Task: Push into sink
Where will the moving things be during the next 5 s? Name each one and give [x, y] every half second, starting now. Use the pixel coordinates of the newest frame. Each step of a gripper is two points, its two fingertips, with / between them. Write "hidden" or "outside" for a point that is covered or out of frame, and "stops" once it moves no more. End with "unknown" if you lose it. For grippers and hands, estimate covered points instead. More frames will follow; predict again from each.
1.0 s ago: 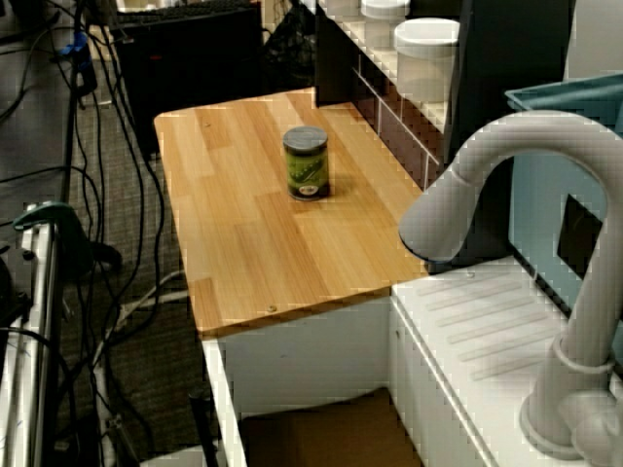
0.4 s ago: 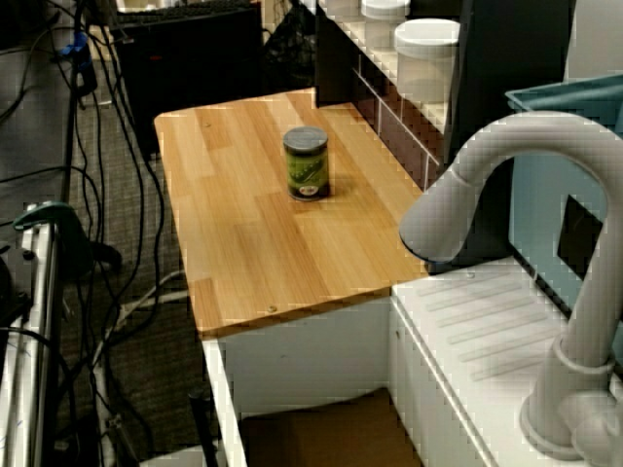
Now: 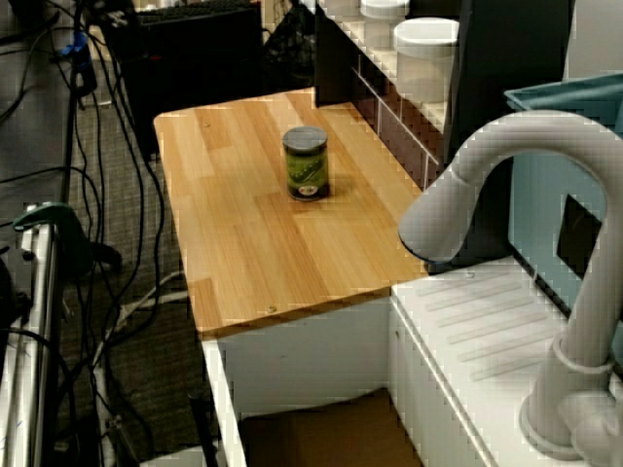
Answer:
green-labeled can: [307, 163] [307, 163] [307, 163] [307, 163] [307, 163] [307, 163] [311, 170] [320, 186] [330, 201] stops
black robot gripper: [127, 58]/[148, 49] [188, 69]/[215, 59] [234, 81]/[264, 71] [243, 104]/[275, 94] [250, 138]/[281, 125] [260, 140]/[291, 128] [256, 160]/[289, 146] [247, 169]/[284, 155] [238, 179]/[278, 163] [260, 151]/[296, 133] [274, 162]/[309, 142]

